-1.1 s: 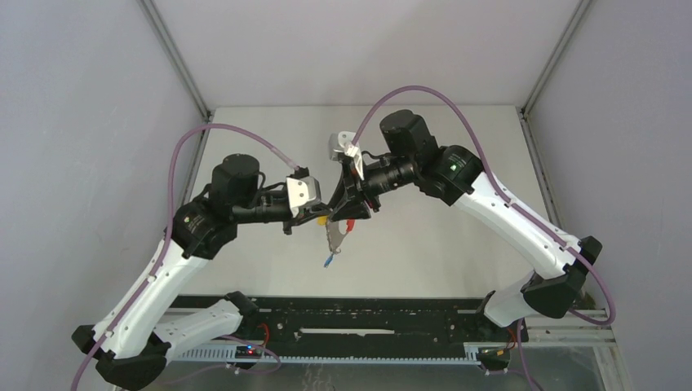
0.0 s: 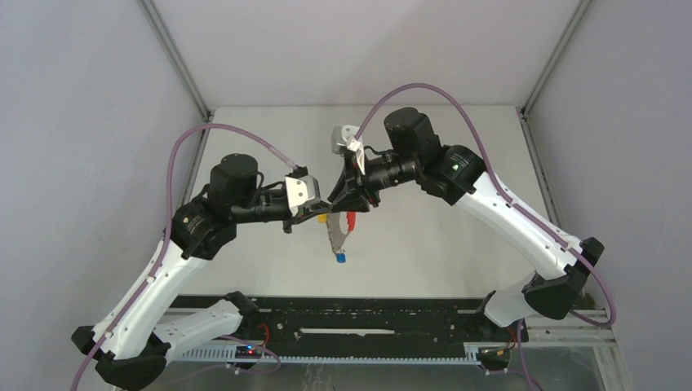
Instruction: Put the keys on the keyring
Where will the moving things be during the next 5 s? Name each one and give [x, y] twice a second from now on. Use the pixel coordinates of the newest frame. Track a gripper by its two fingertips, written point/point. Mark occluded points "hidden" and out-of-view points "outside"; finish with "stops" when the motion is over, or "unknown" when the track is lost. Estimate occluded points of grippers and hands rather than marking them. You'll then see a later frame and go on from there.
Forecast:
metal keyring holder with red handle: [339, 227] [339, 226] [339, 228] [336, 230] [334, 229] [332, 225] [326, 224] [328, 217] [337, 219] [340, 216] [336, 212]
key with blue tag: [341, 257] [341, 257] [339, 256] [337, 256] [343, 261] [338, 257] [317, 255] [328, 249] [336, 248] [340, 243] [342, 238]
robot's left gripper: [331, 209]/[331, 209] [330, 209]/[330, 209] [330, 210]/[330, 211] [324, 207]/[325, 223] [325, 211]/[326, 215] [325, 211]/[325, 211] [323, 213]/[323, 214] [323, 212]/[323, 218] [325, 201]/[330, 226] [314, 184]/[330, 215] [318, 211]/[332, 239]
robot's right gripper: [329, 209]/[328, 201] [327, 206]/[327, 206] [328, 205]/[328, 205] [334, 209]/[334, 209] [329, 206]/[329, 206] [326, 203]/[326, 203] [324, 200]/[324, 200] [328, 196]/[328, 196] [337, 192]/[337, 192] [349, 186]/[349, 186] [328, 186]/[328, 186]

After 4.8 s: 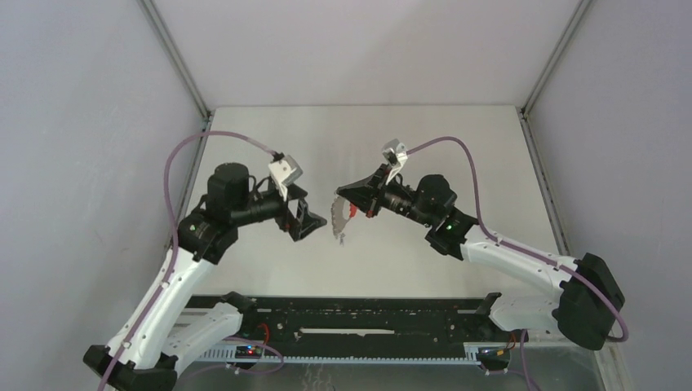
metal keyring holder with red handle: [342, 214] [326, 208] [329, 207] [326, 192] hidden [345, 195] stops
key with blue tag: [342, 239] [344, 238] [318, 234] [312, 219] hidden hidden [316, 205] stops
robot's left gripper: [309, 196]/[326, 221] [316, 201]/[331, 221] [328, 203]/[331, 208] [319, 188]/[322, 194] [330, 168]/[332, 174] [350, 191]/[350, 196] [349, 190]/[353, 218] [272, 149]/[298, 170] [247, 197]/[276, 205] [240, 201]/[270, 203] [232, 188]/[262, 187]
robot's right gripper: [337, 190]/[337, 190] [323, 186]/[323, 186] [323, 188]/[323, 188] [353, 176]/[369, 167] [408, 178]/[432, 180] [424, 177]/[446, 182] [425, 181]/[448, 186] [454, 181]/[483, 190] [477, 202]/[504, 214] [463, 195]/[492, 202] [468, 183]/[497, 189]

